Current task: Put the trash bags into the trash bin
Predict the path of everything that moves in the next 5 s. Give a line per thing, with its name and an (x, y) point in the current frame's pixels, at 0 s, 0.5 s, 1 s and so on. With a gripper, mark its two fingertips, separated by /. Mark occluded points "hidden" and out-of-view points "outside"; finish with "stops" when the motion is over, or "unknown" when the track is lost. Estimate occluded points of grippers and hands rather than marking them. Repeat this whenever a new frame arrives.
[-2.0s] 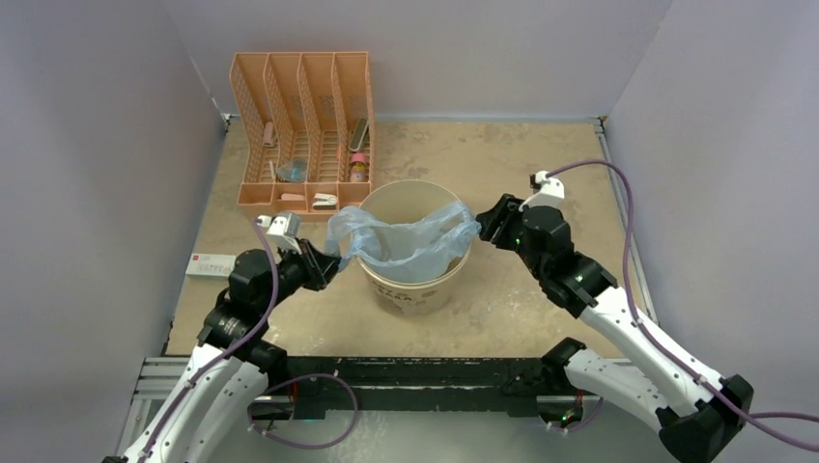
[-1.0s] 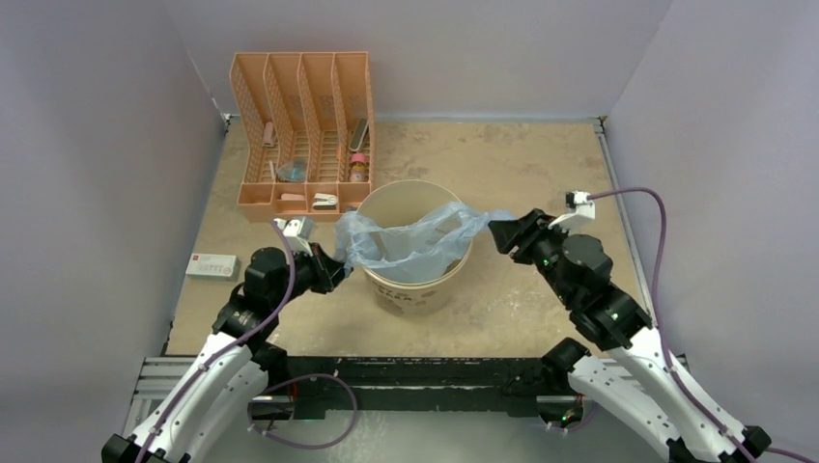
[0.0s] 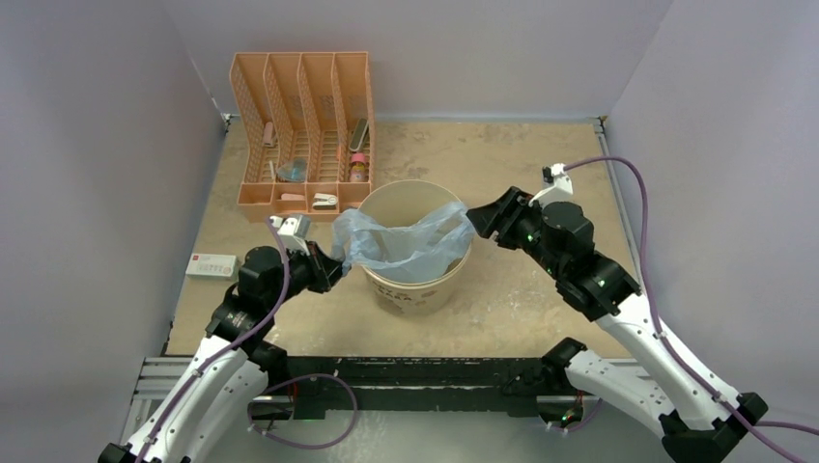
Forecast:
robot's left gripper: (348, 264)/(349, 264) (348, 263)/(349, 263) (348, 264)/(350, 264) (348, 263)/(350, 263) (348, 263)/(349, 263) (344, 261)/(348, 262) (314, 249)/(340, 247) (302, 242)/(331, 238) (321, 231)/(342, 234) (327, 241)/(335, 242) (323, 242)/(335, 243)
robot's right gripper: (470, 210)/(489, 216) (484, 211)/(499, 219) (475, 217)/(482, 224) (485, 229)/(485, 229) (468, 257)/(468, 257) (473, 251)/(484, 257) (480, 200)/(499, 201) (422, 199)/(442, 180) (398, 227)/(407, 200) (392, 215)/(393, 214) (387, 190)/(387, 190)

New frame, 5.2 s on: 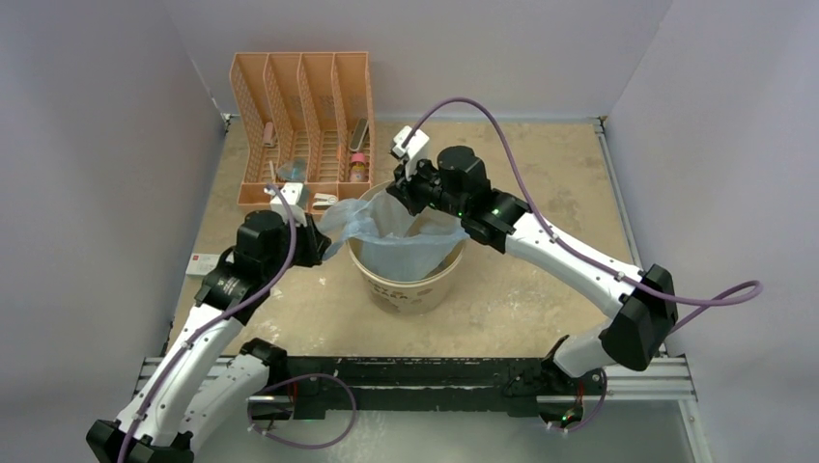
robot's left gripper: (326, 239)/(329, 239) (310, 226)/(335, 229) (295, 230)/(324, 228) (327, 266)/(341, 250) (337, 249)/(341, 231) (337, 238)/(338, 233) (327, 257)/(328, 256) (321, 267)/(331, 262) (284, 230)/(311, 231) (340, 183)/(362, 201) (347, 179)/(362, 193)
robot's right gripper: (389, 186)/(389, 186) (391, 173)/(391, 173) (389, 180)/(389, 180) (390, 179)/(390, 179) (388, 186)/(388, 186) (388, 192)/(388, 192) (393, 179)/(393, 179) (390, 171)/(390, 171) (390, 172)/(390, 172) (389, 167)/(390, 167) (387, 174)/(387, 174)

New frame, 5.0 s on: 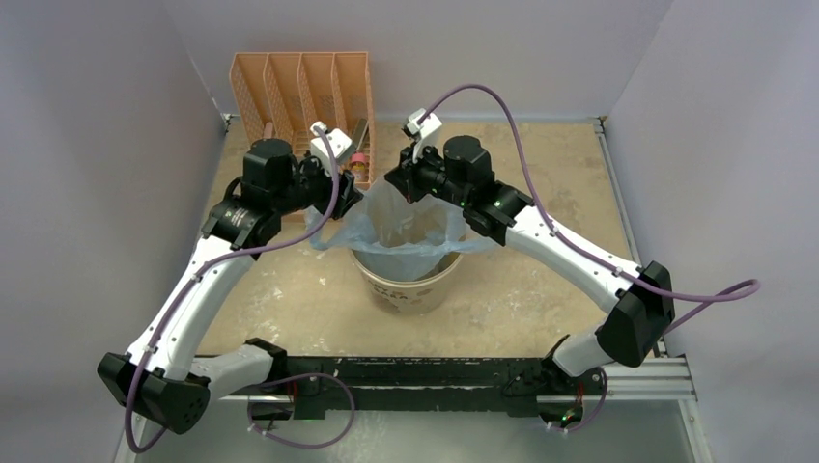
robot's left gripper: (347, 179)/(362, 193) (353, 180)/(364, 194) (356, 193)/(358, 195) (355, 199)/(356, 200) (354, 199)/(356, 200) (353, 199)/(354, 200) (355, 192)/(356, 193) (354, 184)/(356, 185) (354, 208)/(357, 209) (342, 211)/(347, 212) (322, 208)/(331, 209)
robot's right gripper: (387, 174)/(387, 174) (387, 173)/(387, 173) (388, 169)/(390, 168) (419, 187)/(441, 171) (441, 212)/(451, 199) (438, 203)/(438, 203) (446, 181)/(446, 181) (441, 175)/(443, 175) (442, 181)/(446, 179) (450, 184)/(471, 180) (456, 174)/(487, 168)

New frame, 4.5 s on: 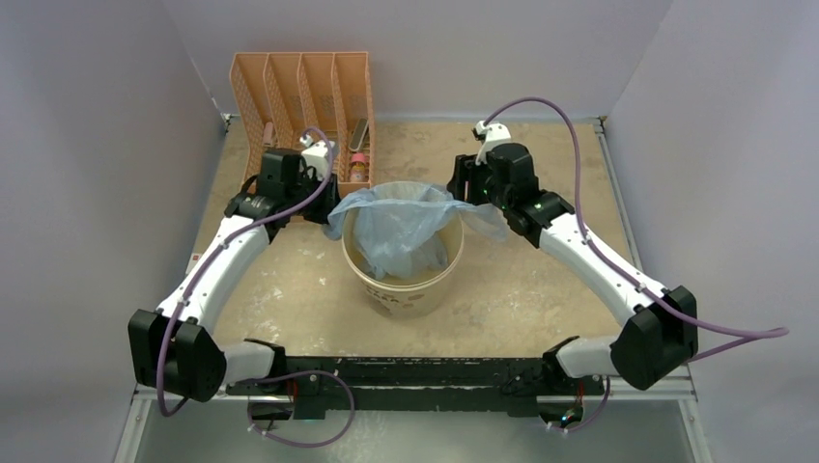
robot's left gripper: (340, 210)/(346, 212) (321, 208)/(331, 209) (301, 205)/(325, 203) (280, 210)/(311, 203) (303, 195)/(321, 194) (318, 197)/(325, 197) (326, 196)/(327, 196) (337, 220)/(338, 220) (334, 202)/(335, 202) (335, 196)/(337, 196) (337, 195)/(338, 195)
robot's right gripper: (450, 184)/(473, 180) (457, 173)/(487, 168) (452, 171)/(477, 153) (389, 239)/(402, 205) (440, 156)/(466, 137) (448, 182)/(465, 177) (451, 186)/(451, 186) (448, 200)/(448, 200) (463, 173)/(472, 173) (447, 191)/(457, 188) (449, 189)/(449, 189)

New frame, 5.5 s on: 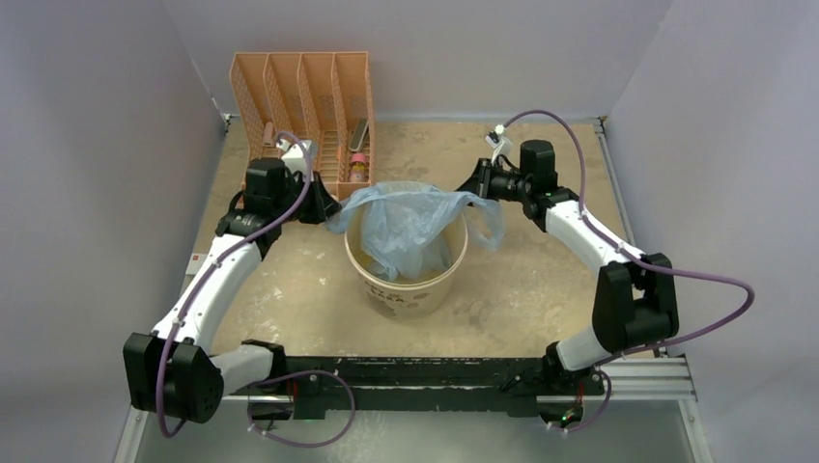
light blue plastic trash bag: (409, 225) (405, 226) (401, 228) (397, 229) (392, 231) (392, 233) (392, 232) (394, 232) (397, 234) stops
robot's left gripper: (339, 205)/(340, 205) (329, 215)/(332, 215) (305, 222)/(324, 217) (283, 228)/(316, 213) (289, 242)/(320, 225) (315, 265)/(331, 238) (330, 252)/(333, 240) (330, 250)/(330, 249) stops
robot's right gripper: (449, 197)/(449, 197) (458, 190)/(467, 189) (474, 163)/(489, 157) (416, 207)/(428, 179) (385, 224)/(391, 198) (386, 223)/(390, 205) (389, 227)/(389, 227) (397, 268)/(397, 268) (399, 289)/(399, 289) (401, 289)/(401, 289) (406, 304)/(406, 304)

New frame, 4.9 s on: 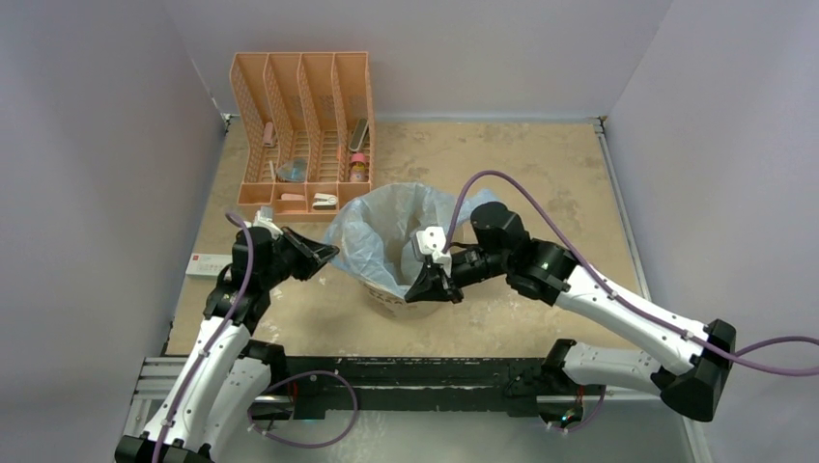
robot's right gripper: (405, 298)/(405, 298) (408, 307)/(408, 305) (451, 241)/(474, 219) (463, 221)/(481, 231) (460, 230)/(460, 230) (467, 249)/(467, 249) (460, 260)/(477, 265) (469, 240)/(483, 237) (403, 254)/(412, 242) (405, 259)/(411, 251) (407, 267)/(413, 255)

